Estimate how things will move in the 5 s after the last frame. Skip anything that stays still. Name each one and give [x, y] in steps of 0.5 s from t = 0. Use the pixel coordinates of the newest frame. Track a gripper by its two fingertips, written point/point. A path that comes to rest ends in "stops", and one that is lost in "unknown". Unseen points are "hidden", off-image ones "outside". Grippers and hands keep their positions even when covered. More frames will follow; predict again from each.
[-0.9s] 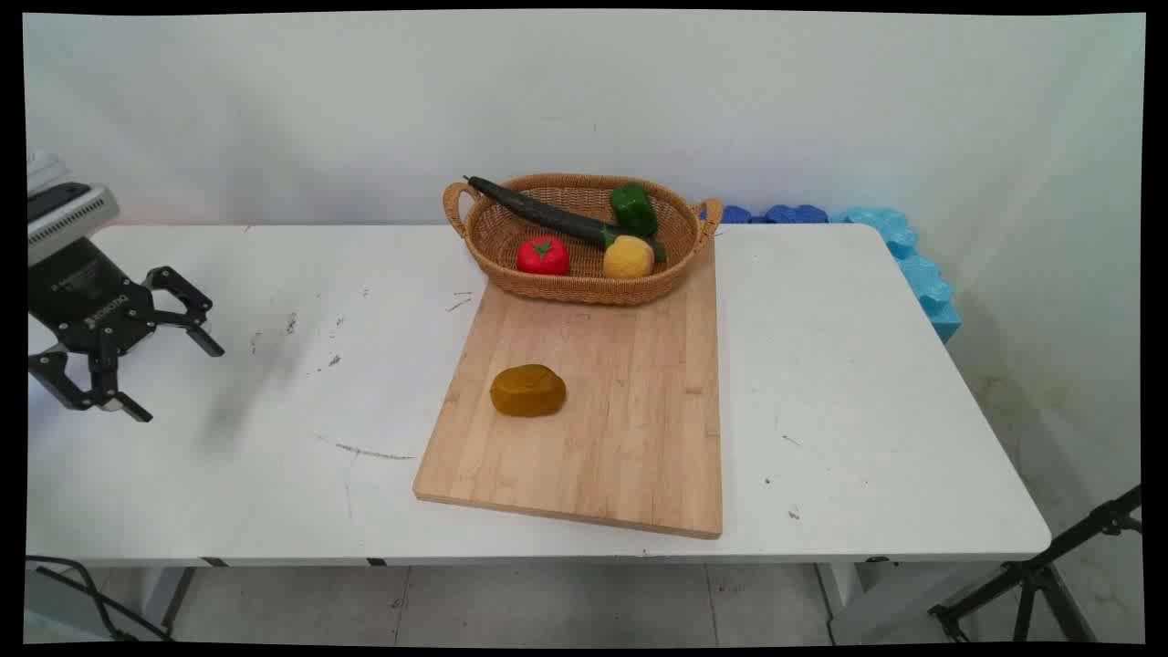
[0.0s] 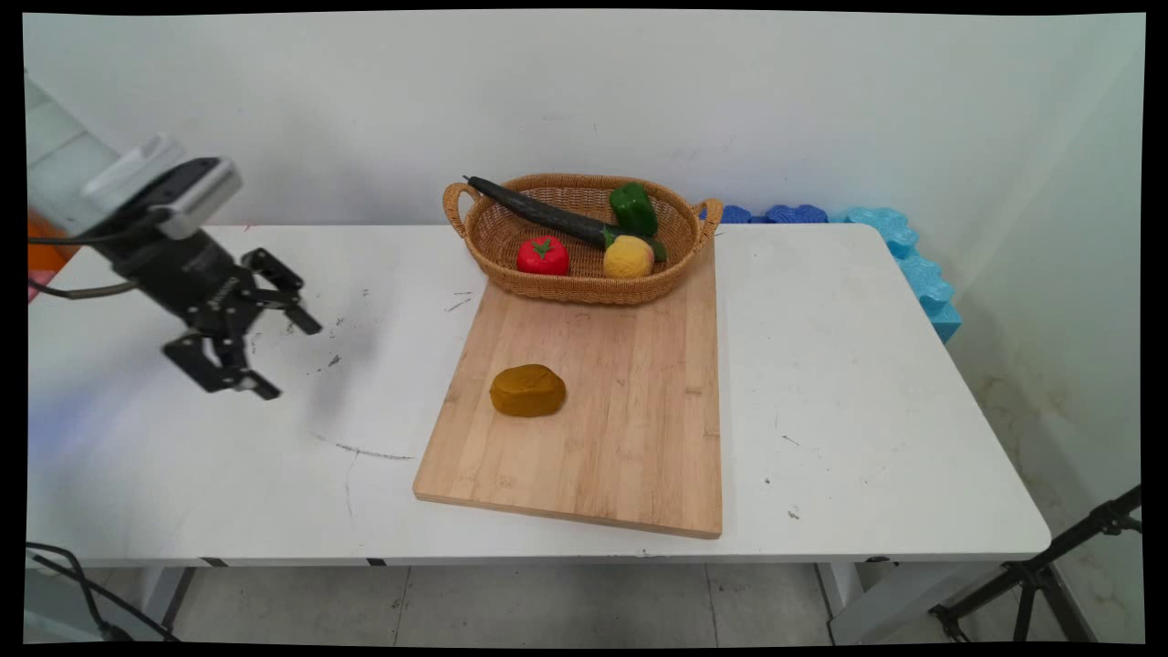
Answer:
brown potato: [527, 391] [527, 391] [527, 391] [527, 391] [527, 391] [543, 370] [558, 349] [568, 282] [578, 216] [566, 175] [543, 180]
robot gripper: [277, 396]/[319, 330] [366, 394]/[391, 329] [456, 392]/[462, 328] [512, 402]/[509, 340] [535, 407]/[527, 349] [553, 385]/[544, 339] [571, 363]/[560, 330] [579, 297]/[569, 266] [586, 231]/[577, 203] [574, 187]/[565, 162] [555, 186]/[546, 164]

